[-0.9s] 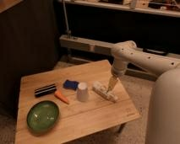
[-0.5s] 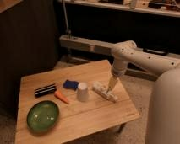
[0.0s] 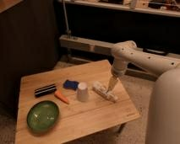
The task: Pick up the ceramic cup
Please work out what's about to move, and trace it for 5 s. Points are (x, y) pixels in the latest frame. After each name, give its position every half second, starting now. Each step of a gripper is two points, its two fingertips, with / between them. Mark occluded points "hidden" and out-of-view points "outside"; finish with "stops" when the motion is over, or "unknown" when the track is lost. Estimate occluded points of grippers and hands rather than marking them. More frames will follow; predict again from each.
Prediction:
robot's right gripper: (109, 89)/(117, 76) (109, 89)/(117, 76) (109, 89)/(117, 76) (107, 90)/(111, 76) (105, 91)/(103, 74) (100, 94)/(98, 78) (95, 94)/(93, 79) (93, 93)/(90, 78) (90, 94)/(87, 79) (86, 97)/(82, 82) (84, 95)/(80, 81)

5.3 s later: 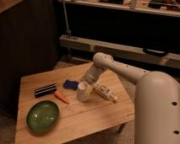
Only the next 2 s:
white ceramic cup: (83, 92) (82, 92) (82, 92) (79, 86) (77, 81)
robot's right gripper: (83, 96)/(79, 82) (82, 92)/(80, 87) (82, 89)/(81, 89) (80, 84)/(79, 83) (75, 77)/(75, 77)

